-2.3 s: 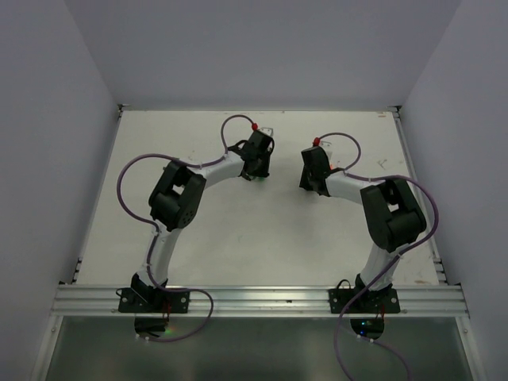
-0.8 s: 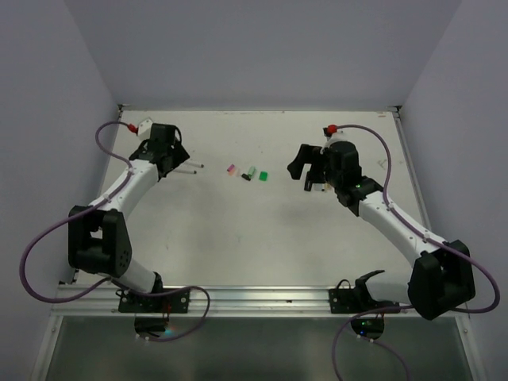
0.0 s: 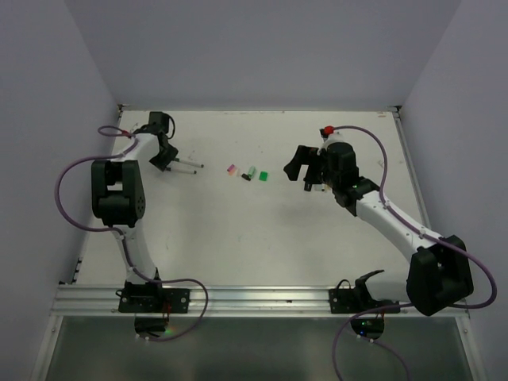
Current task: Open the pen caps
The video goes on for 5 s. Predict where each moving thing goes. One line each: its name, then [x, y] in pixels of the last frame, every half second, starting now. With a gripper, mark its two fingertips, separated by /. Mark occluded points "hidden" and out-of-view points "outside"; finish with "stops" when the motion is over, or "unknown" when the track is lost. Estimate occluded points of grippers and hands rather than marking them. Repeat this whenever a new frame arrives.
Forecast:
thin white marker body: [183, 171] [183, 171] [178, 181] [196, 195] [213, 197] [218, 196] [227, 197] [233, 198] stops
small dark green marker cap: [169, 169] [169, 169] hidden [188, 184] [207, 184] [211, 181] [219, 182] [225, 182] stops
robot's left gripper: [165, 168]/[171, 161] [164, 171]/[169, 166] [166, 173]/[167, 173] [188, 190]/[188, 190] [208, 183]/[208, 183] [211, 178]/[211, 178] [208, 181]/[218, 173] [219, 173]/[228, 168] [223, 177]/[231, 173] [227, 179]/[233, 175] [227, 178]/[231, 176]
robot's right gripper: [285, 168]/[309, 169] [286, 170]/[309, 171] [283, 170]/[306, 170] [248, 193]/[267, 186] [222, 211]/[240, 203] [211, 198]/[225, 194] [221, 199]/[223, 198] [229, 199]/[232, 198] stops

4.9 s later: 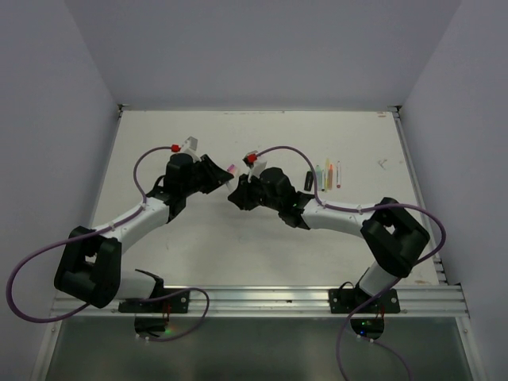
thin white marker body: [234, 195] [234, 198] [234, 194] [237, 187] [243, 207] [248, 213] [233, 195] [227, 189] [227, 186] stops
small dark green marker cap: [226, 179] [225, 183] [226, 179] [229, 172] [232, 195] [236, 202] [221, 183] hidden hidden hidden hidden
robot's left gripper: [227, 178]/[232, 176] [227, 179]/[229, 178] [227, 174]/[228, 173] [228, 165]/[229, 164] [186, 133]/[186, 133] [192, 131]/[197, 125] [213, 164]/[222, 162] [221, 162]/[227, 166] [222, 164]/[225, 165] [220, 160]/[223, 161] [219, 158]/[221, 159]
robot's right gripper: [230, 196]/[232, 195] [230, 201]/[232, 200] [230, 197]/[232, 196] [234, 191]/[236, 189] [242, 210]/[244, 209] [246, 218]/[248, 216] [230, 199]/[232, 197] [222, 191]/[224, 190] [222, 183]/[224, 182] [219, 187]/[221, 185] [218, 187]/[219, 186]

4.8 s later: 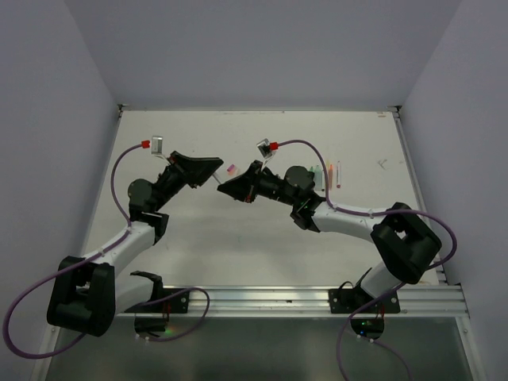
thin white marker body: [224, 186] [223, 186] [225, 188] [234, 201] [237, 201] [231, 182] [227, 178] stops
small dark green marker cap: hidden hidden [216, 172] [223, 188] [225, 190] [220, 169] [216, 165] hidden hidden hidden hidden
robot's left gripper: [219, 159]/[222, 160] [219, 158]/[220, 158] [223, 157]/[223, 157] [219, 149]/[219, 149] [198, 118]/[201, 119] [216, 143]/[222, 145] [222, 149]/[226, 152] [223, 153]/[228, 156] [224, 154]/[228, 157] [221, 151]/[224, 153] [221, 150]/[223, 151]
robot's right gripper: [219, 187]/[220, 185] [217, 188]/[218, 187] [223, 189]/[224, 188] [231, 193]/[232, 192] [238, 210]/[239, 209] [231, 187]/[232, 185] [225, 181]/[226, 180] [223, 179]/[224, 177] stops

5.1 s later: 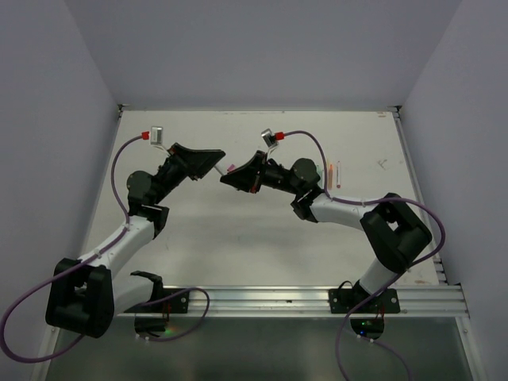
thin white marker body: [224, 175] [222, 175] [223, 177] [223, 177] [224, 177] [225, 176] [227, 176] [231, 178] [240, 196] [258, 204] hidden
robot's left gripper: [221, 151]/[223, 151] [222, 150]/[223, 151] [223, 153]/[224, 153] [224, 153]/[225, 153] [226, 153]/[227, 153] [228, 152]/[229, 152] [227, 150]/[228, 150] [230, 150]/[231, 150] [228, 150]/[229, 150] [174, 102]/[175, 101] [246, 130]/[247, 130]
robot's right gripper: [221, 178]/[221, 177] [220, 180]/[220, 179] [220, 186]/[223, 181] [222, 187]/[235, 174] [217, 187]/[230, 174] [222, 180]/[224, 178] [223, 181]/[225, 178] [226, 182]/[228, 179] [228, 184]/[231, 182] [256, 221]/[258, 218] [284, 183]/[287, 183]

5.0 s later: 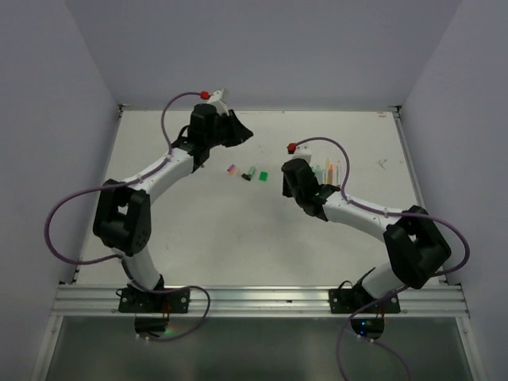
thin white marker body: [190, 163] [190, 163] [190, 163] [190, 163] [190, 163] hidden [190, 163] [190, 166] [189, 179] [190, 190] [202, 188]
robot's left gripper: [250, 135]/[251, 134] [274, 175]/[275, 175] [271, 177]/[273, 177] [266, 173]/[275, 173] [259, 161]/[279, 161] [204, 141]/[230, 134] [173, 157]/[190, 147] [174, 162]/[185, 155] [181, 164]/[181, 164] [187, 183]/[187, 183] [209, 179]/[209, 179]
robot's right gripper: [285, 182]/[288, 182] [296, 177]/[299, 178] [299, 178]/[302, 179] [297, 177]/[305, 178] [296, 152]/[314, 155] [295, 160]/[317, 161] [287, 162]/[309, 161] [283, 165]/[305, 164] [281, 166]/[302, 165] [257, 180]/[275, 174] [222, 204]/[238, 197]

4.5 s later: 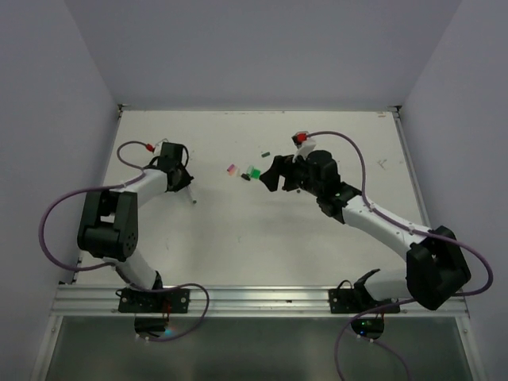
thin white marker body: [189, 190] [201, 188] [213, 185] [220, 188] [228, 192] [224, 195] [222, 195] [222, 195] [223, 194] [234, 212] [256, 194]
small dark green marker cap: hidden hidden [210, 170] hidden [221, 175] hidden hidden hidden hidden hidden hidden
robot's left gripper: [186, 183]/[186, 183] [208, 179]/[208, 179] [212, 178]/[212, 178] [211, 177]/[215, 174] [207, 172]/[222, 165] [222, 168]/[227, 168] [225, 168]/[226, 169] [225, 169]/[226, 169] [224, 158]/[225, 159] [187, 101]/[187, 102] [209, 94]/[211, 94]
robot's right gripper: [260, 177]/[279, 172] [223, 205]/[240, 198] [211, 194]/[226, 188] [215, 191]/[218, 190] [227, 199]/[229, 197] [221, 200]/[222, 199] [220, 202]/[221, 200] [220, 202]/[222, 200] [222, 196]/[223, 194] [236, 226]/[237, 224] [260, 196]/[262, 195]

